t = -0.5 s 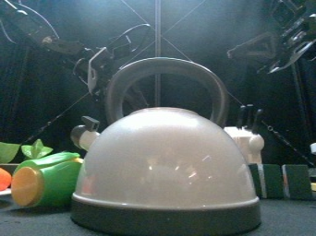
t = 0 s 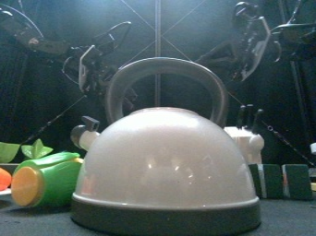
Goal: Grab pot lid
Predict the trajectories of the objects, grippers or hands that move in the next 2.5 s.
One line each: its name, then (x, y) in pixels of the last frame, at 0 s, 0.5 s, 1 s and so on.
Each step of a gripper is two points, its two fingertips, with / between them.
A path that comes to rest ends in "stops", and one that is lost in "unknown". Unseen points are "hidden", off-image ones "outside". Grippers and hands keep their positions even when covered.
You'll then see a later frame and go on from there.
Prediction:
left gripper: (136, 96)/(132, 107) (120, 93)/(117, 102) (108, 91)/(104, 100) (106, 93)/(101, 102) (104, 95)/(100, 104) (104, 95)/(100, 104)
right gripper: (195, 62)/(197, 66) (162, 85)/(165, 89) (161, 111)/(165, 111) (151, 129)/(158, 130) (144, 143)/(157, 143) (144, 153)/(159, 153)

